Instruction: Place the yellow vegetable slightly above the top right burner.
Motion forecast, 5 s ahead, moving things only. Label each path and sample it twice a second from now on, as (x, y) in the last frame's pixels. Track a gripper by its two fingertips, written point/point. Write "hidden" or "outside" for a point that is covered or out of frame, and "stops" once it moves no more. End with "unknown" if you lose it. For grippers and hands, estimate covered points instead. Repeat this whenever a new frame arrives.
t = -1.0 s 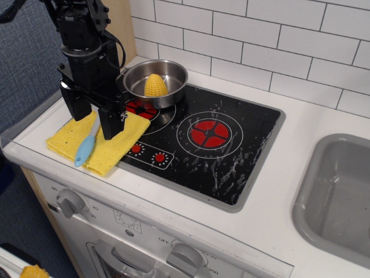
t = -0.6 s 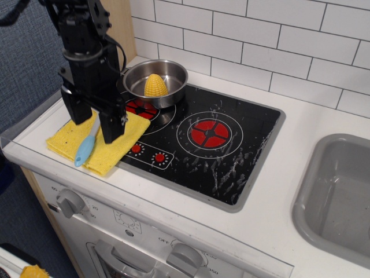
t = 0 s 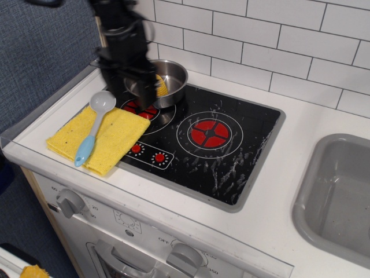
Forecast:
yellow toy corn: (156, 87) (156, 87) (156, 87) (157, 88) (161, 85) (193, 73) (209, 82) (213, 105) (217, 108) stops
black robot gripper: (117, 96)/(146, 108) (136, 76)/(165, 89) (143, 72)/(174, 86) (135, 89)/(163, 100) (142, 89)/(162, 96) (173, 77)/(193, 85) (187, 84)/(208, 96) (193, 107)/(213, 119) (195, 108)/(224, 125) (183, 80)/(217, 96) (180, 75)/(215, 90)

